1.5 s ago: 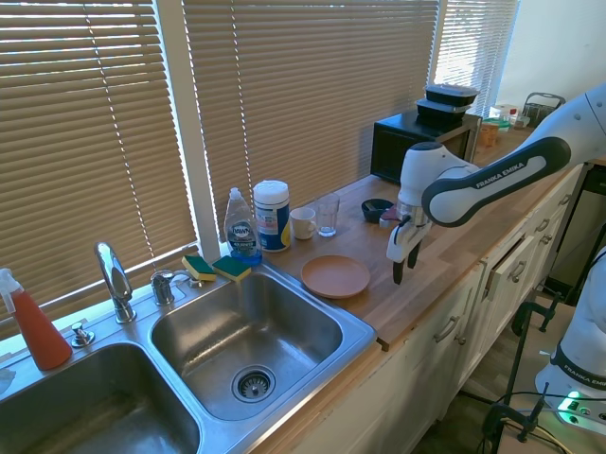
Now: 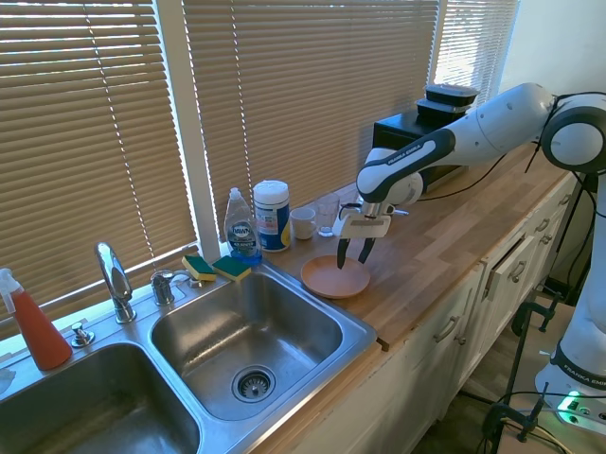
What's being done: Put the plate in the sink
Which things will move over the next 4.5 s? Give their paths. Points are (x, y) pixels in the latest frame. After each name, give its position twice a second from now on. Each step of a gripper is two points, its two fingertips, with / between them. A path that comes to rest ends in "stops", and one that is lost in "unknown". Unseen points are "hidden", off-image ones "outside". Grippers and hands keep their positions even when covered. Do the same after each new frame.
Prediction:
orange plate: (335, 276) (333, 277) (331, 277) (331, 277) (325, 276) (294, 284) (257, 321) (234, 357) (239, 367) (245, 368)
gripper: (360, 263)/(341, 265) (356, 266)/(338, 268) (353, 267)/(342, 268) (353, 266)/(349, 266) (349, 259)/(349, 259) (328, 248)/(328, 248) (274, 293)/(274, 293) (256, 323)/(256, 323) (247, 327)/(247, 327) (248, 317)/(237, 322)

